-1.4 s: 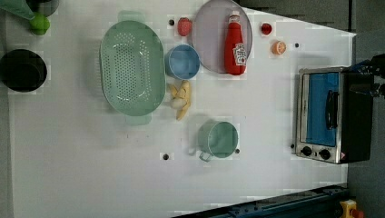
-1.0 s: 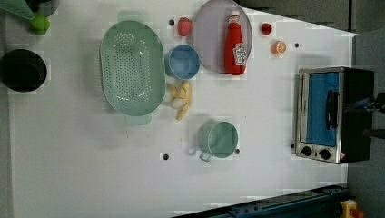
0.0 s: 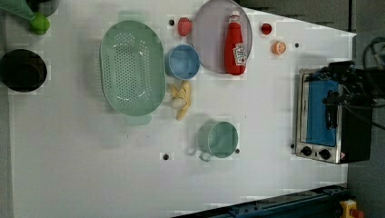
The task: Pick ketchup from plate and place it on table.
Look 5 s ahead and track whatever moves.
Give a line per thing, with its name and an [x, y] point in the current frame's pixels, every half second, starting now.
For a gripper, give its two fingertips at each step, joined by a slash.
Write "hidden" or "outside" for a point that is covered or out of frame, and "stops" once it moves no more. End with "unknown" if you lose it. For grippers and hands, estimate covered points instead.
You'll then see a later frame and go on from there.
red ketchup bottle: [235, 47] [235, 47] [235, 47] [235, 47] [235, 47] [238, 46] [244, 45] [266, 49] [325, 62] [318, 81] [282, 102]
black robot gripper: [306, 79]/[322, 101] [284, 72]/[302, 87] [262, 64]/[281, 73] [241, 61]/[261, 68] [231, 49]/[247, 55] [227, 48]/[244, 53] [231, 48]/[250, 52] [252, 52]/[273, 56] [308, 63]/[335, 71] [303, 81]/[329, 88] [268, 102]/[290, 108]

